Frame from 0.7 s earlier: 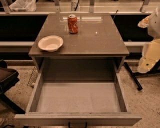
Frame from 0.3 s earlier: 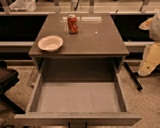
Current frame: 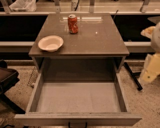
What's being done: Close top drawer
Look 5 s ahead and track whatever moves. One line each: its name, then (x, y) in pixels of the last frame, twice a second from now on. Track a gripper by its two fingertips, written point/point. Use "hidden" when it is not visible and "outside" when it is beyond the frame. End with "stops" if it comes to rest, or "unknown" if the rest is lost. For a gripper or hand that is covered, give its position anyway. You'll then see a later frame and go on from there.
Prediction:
gray top drawer with black handle: (78, 92) (78, 92) (78, 92) (78, 92) (78, 92) (78, 92) (78, 92) (78, 92) (78, 92) (78, 89) (78, 86)
robot gripper with yellow fingers: (141, 33)/(142, 83) (143, 63)/(141, 93) (142, 93)/(140, 106) (139, 111)/(139, 114) (138, 112)/(138, 116) (137, 118)/(137, 121) (135, 127)/(135, 127) (122, 127)/(122, 127) (110, 126)/(110, 127) (104, 119)/(105, 122) (103, 115)/(104, 118)

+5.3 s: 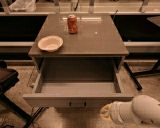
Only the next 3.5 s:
gray top drawer with black handle: (78, 79) (78, 76) (78, 72) (78, 68) (78, 64) (78, 61) (78, 60) (78, 59)
robot gripper with yellow fingers: (100, 112)/(101, 115) (94, 105)/(94, 107) (90, 101)/(91, 103) (91, 95)/(92, 98) (92, 90)/(92, 92) (93, 85)/(93, 87) (93, 81)/(94, 83) (94, 77)/(95, 79)

